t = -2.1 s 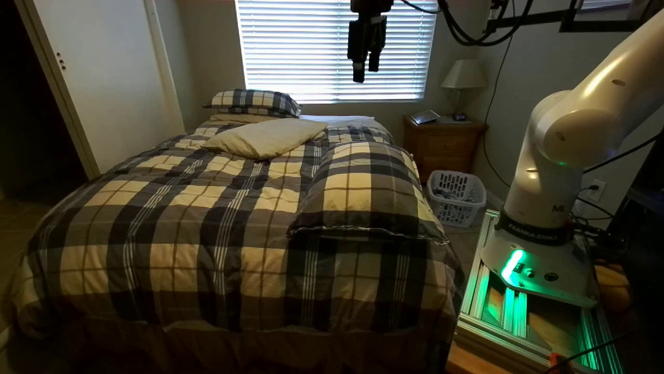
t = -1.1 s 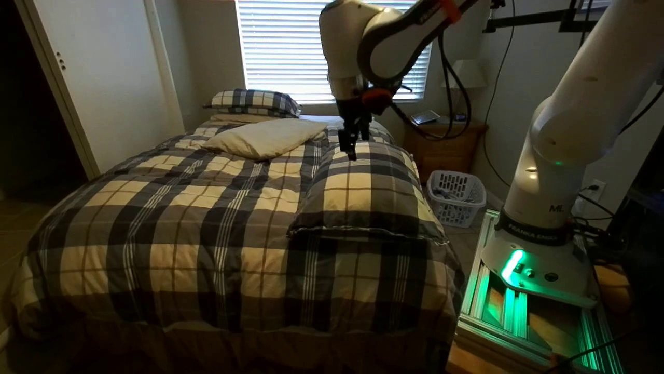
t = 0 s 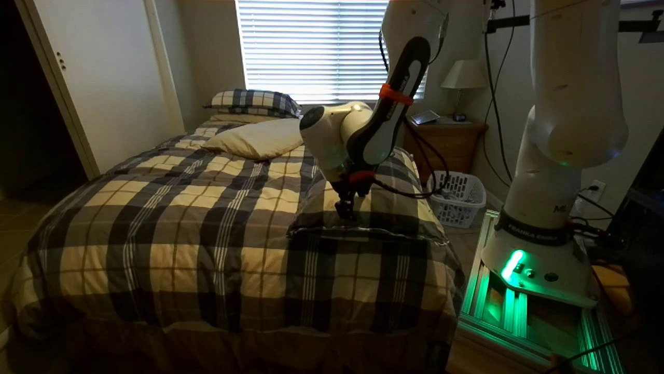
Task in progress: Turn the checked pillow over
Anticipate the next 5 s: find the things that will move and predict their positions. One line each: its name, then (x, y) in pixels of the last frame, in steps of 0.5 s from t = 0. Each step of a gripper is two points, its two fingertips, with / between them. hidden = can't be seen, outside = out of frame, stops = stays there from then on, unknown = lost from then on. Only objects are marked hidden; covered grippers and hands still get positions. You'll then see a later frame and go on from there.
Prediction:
checked pillow: (366, 188) (366, 188) (366, 190) (365, 191) (365, 190) (366, 183) (367, 169) (368, 153) (368, 138) (368, 125) (369, 127)
gripper: (361, 195)/(353, 217) (359, 205)/(352, 228) (360, 210)/(354, 234) (360, 214)/(356, 227) (359, 216)/(358, 219) (362, 200)/(360, 203) (367, 164)/(365, 166) (368, 125)/(367, 127) (361, 88)/(359, 90) (364, 58)/(362, 60) (364, 66)/(362, 67)

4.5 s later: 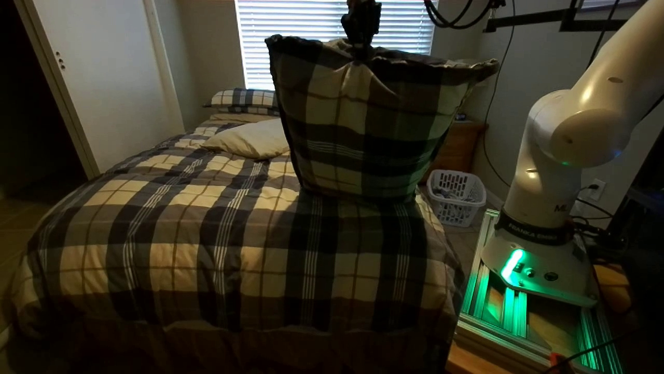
checked pillow: (368, 125) (369, 127) (370, 130) (374, 116) (373, 111) (375, 110) (377, 111) (375, 110) (372, 109) stops
gripper: (364, 58)/(362, 60) (364, 66)/(362, 67) (367, 66)/(365, 67) (379, 44)/(377, 47) (377, 35)/(375, 37) (383, 30)/(382, 32) (389, 34)/(387, 36) (388, 35)/(386, 36) (379, 33)/(378, 35) (380, 33)/(378, 35) (379, 41)/(377, 43)

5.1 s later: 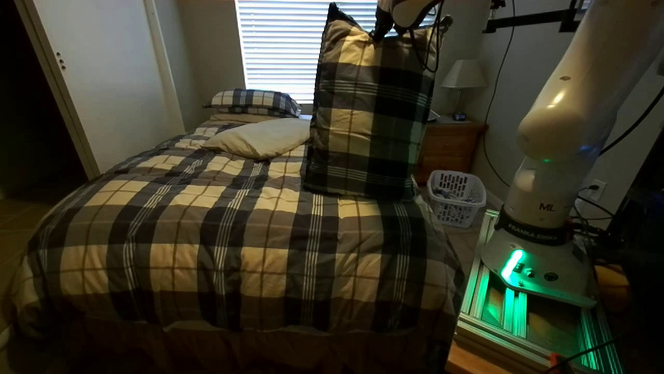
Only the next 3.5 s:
checked pillow: (369, 113) (365, 115) (362, 124) (360, 153) (359, 157) stops
gripper: (378, 42)/(376, 44) (370, 45)/(369, 47) (365, 35)/(360, 40) (371, 23)/(359, 36) (386, 32)/(370, 44) (390, 36)/(371, 43) (392, 46)/(373, 52) (392, 47)/(373, 53)

